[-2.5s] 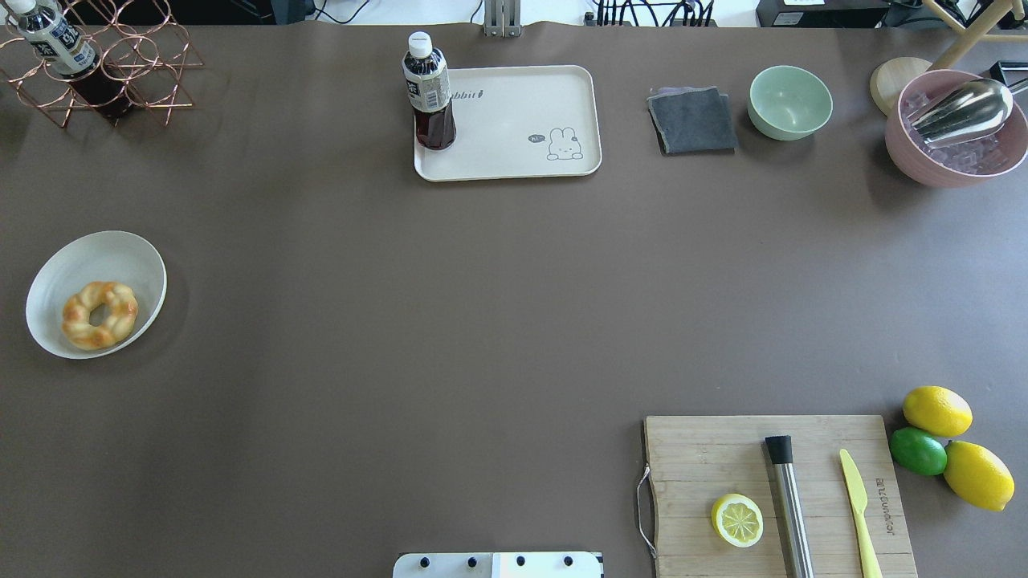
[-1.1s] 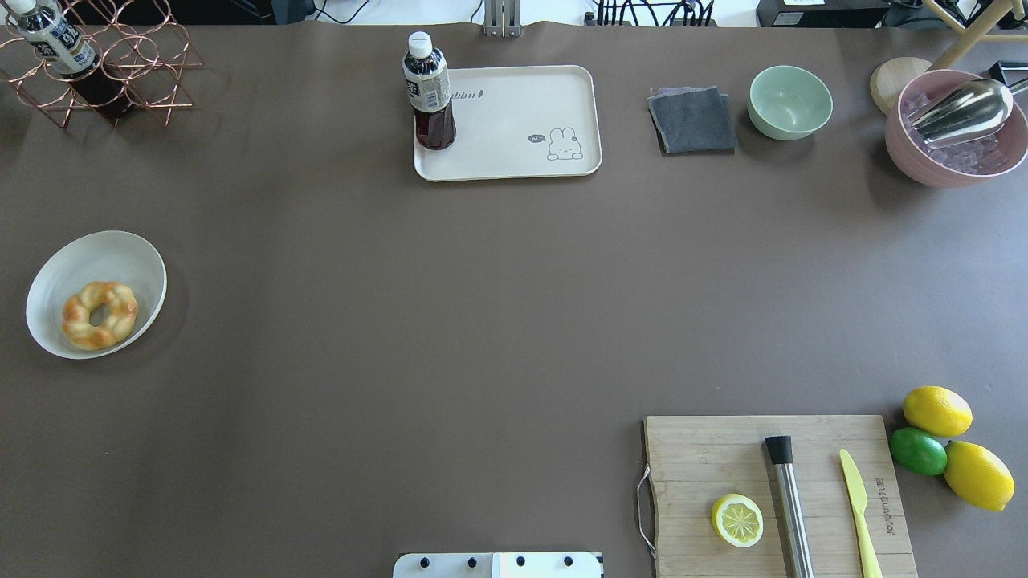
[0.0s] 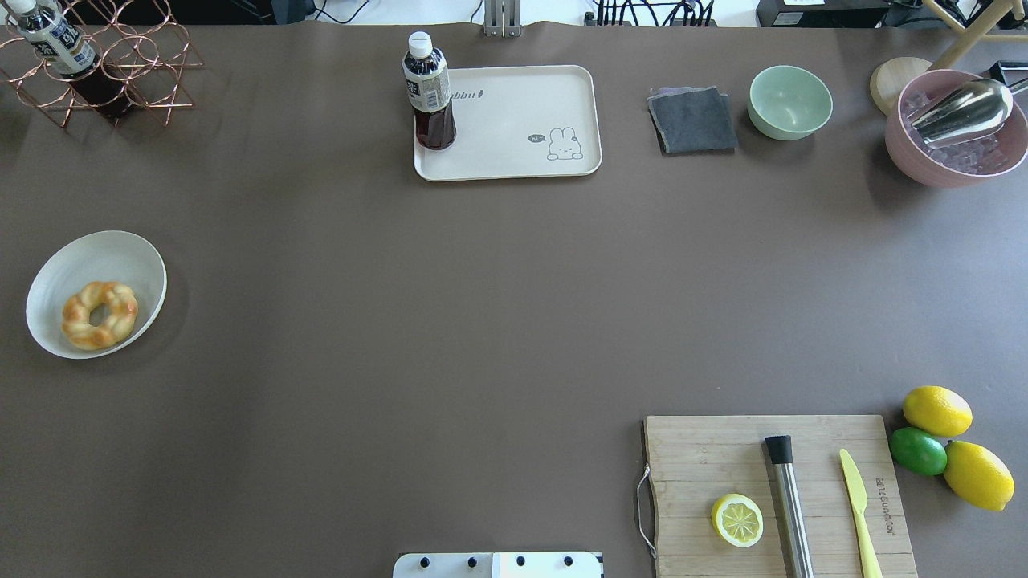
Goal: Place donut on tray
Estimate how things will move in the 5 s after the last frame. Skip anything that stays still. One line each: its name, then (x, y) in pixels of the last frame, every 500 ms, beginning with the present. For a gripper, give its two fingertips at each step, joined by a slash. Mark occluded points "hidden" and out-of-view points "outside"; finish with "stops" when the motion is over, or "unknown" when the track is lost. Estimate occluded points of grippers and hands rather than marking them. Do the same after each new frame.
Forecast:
white round plate: (96, 295) (96, 295) (96, 295) (96, 295) (96, 295) (96, 295) (96, 295) (96, 295) (96, 294) (93, 270) (90, 246)
golden twisted donut: (100, 315) (100, 315) (100, 315) (100, 315) (100, 315) (100, 315) (100, 315) (100, 315) (99, 313) (96, 290) (93, 267)
robot's left gripper: outside outside outside outside outside outside outside/(33, 266) (7, 274)/(55, 278) (26, 283)/(61, 286) (46, 285)/(50, 285) (51, 268)/(52, 268)

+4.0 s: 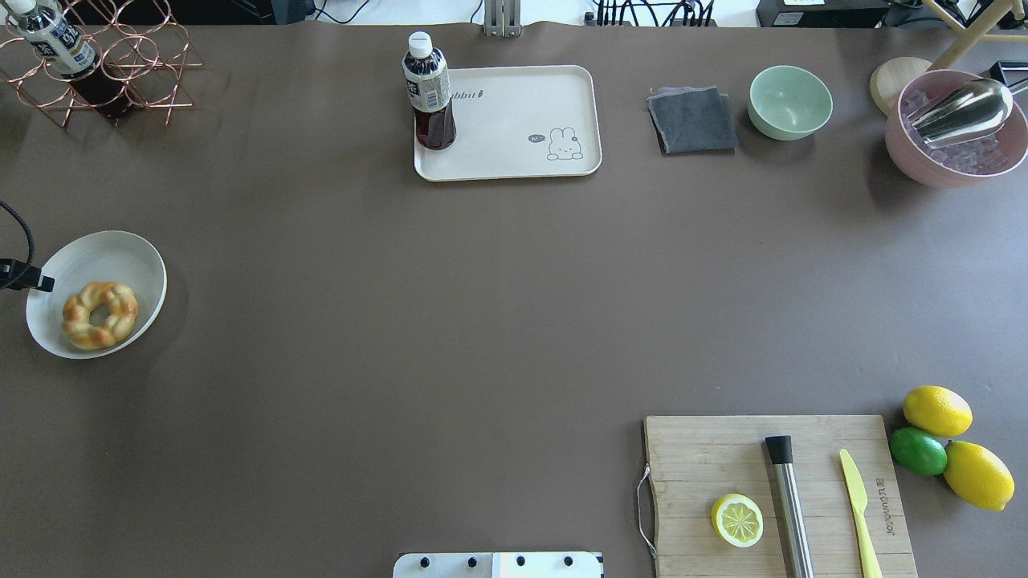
white round plate: (96, 295) (93, 272) (90, 248) (100, 224) (236, 194) (313, 207) (462, 244) (491, 244) (502, 246) (513, 247) (511, 251)
golden twisted donut: (100, 315) (96, 291) (93, 268) (103, 244) (241, 212) (319, 221) (465, 252) (494, 254) (505, 255) (515, 257) (513, 259)
robot's left gripper: (24, 282)/(61, 285) (45, 285)/(50, 285) (53, 273)/(54, 273) (38, 211)/(40, 211) (162, 206)/(164, 205) (278, 228)/(279, 228) (382, 262)/(384, 261) (417, 267)/(419, 266) (432, 274)/(434, 273) stops
robot's right gripper: outside outside outside outside (914, 122)/(980, 120) (747, 141)/(815, 145) (641, 198)/(711, 200) (578, 241)/(649, 241) (570, 246)/(639, 245) (567, 246)/(636, 245) (559, 239)/(626, 238)

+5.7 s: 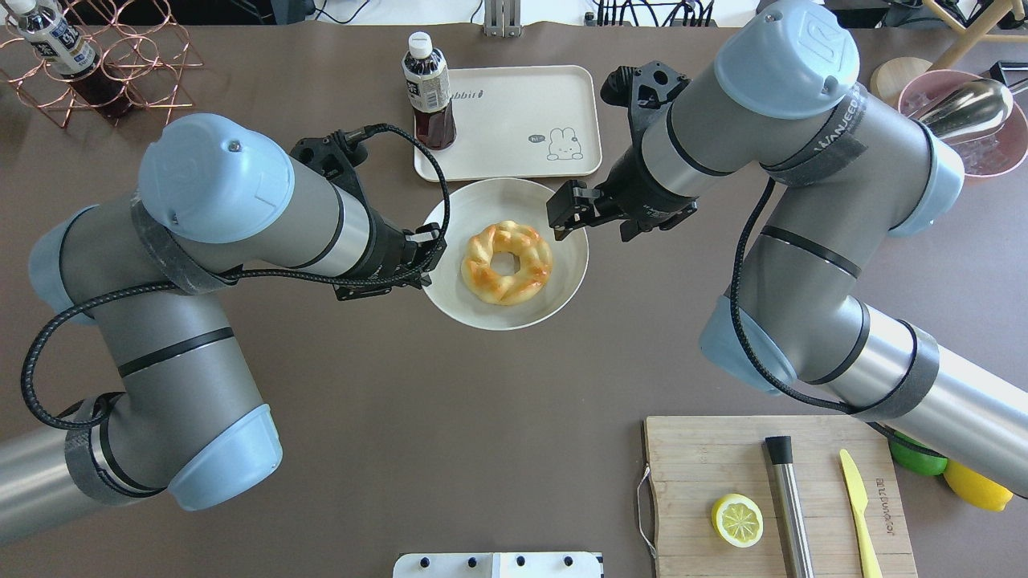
white round plate: (504, 254) (507, 253) (509, 252) (509, 243) (517, 240) (535, 246) (560, 159) (566, 72) (544, 67) (532, 97) (533, 95)
golden twisted donut: (506, 263) (508, 263) (511, 262) (511, 252) (520, 248) (537, 254) (561, 166) (567, 79) (545, 75) (534, 104) (534, 101)
robot's left gripper: (426, 279)/(428, 278) (427, 278)/(429, 278) (426, 277)/(428, 276) (413, 282)/(440, 268) (382, 275)/(448, 240) (286, 175)/(353, 127) (214, 155)/(281, 109) (140, 158)/(208, 119) outside outside outside
robot's right gripper: (567, 236)/(618, 239) (586, 240)/(593, 240) (588, 240)/(590, 240) (591, 235)/(593, 236) (597, 234)/(599, 234) (631, 244)/(633, 245) (670, 173)/(672, 173) (631, 98)/(633, 99) (603, 100)/(604, 101) (586, 140)/(587, 141) (590, 134)/(591, 135)

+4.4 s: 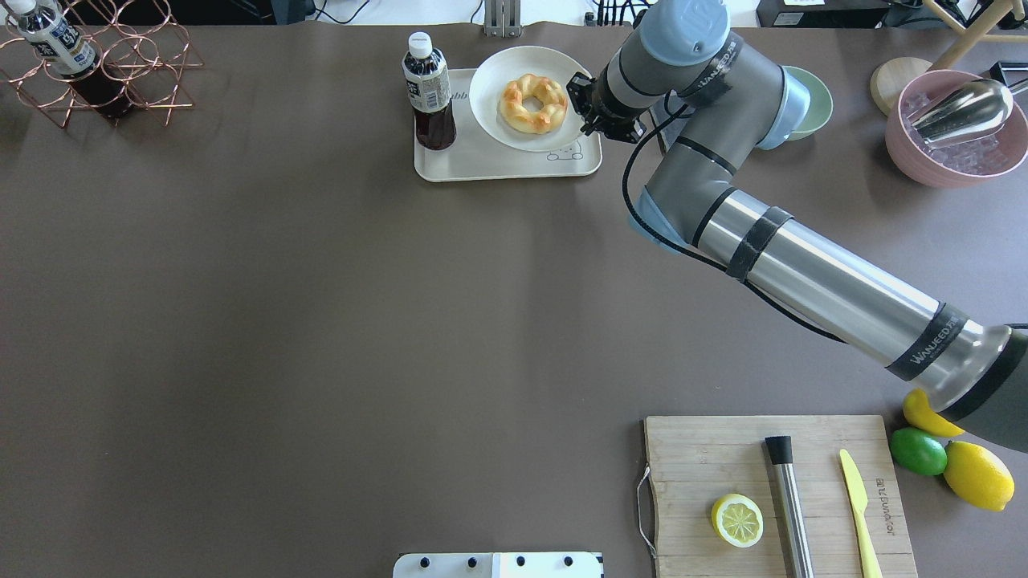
robot's right gripper: (593, 130)/(594, 131) (585, 140)/(587, 141) (589, 120)/(594, 123) (619, 79)/(655, 100) (772, 77)/(834, 88) (944, 137)/(1024, 139) outside outside outside outside outside

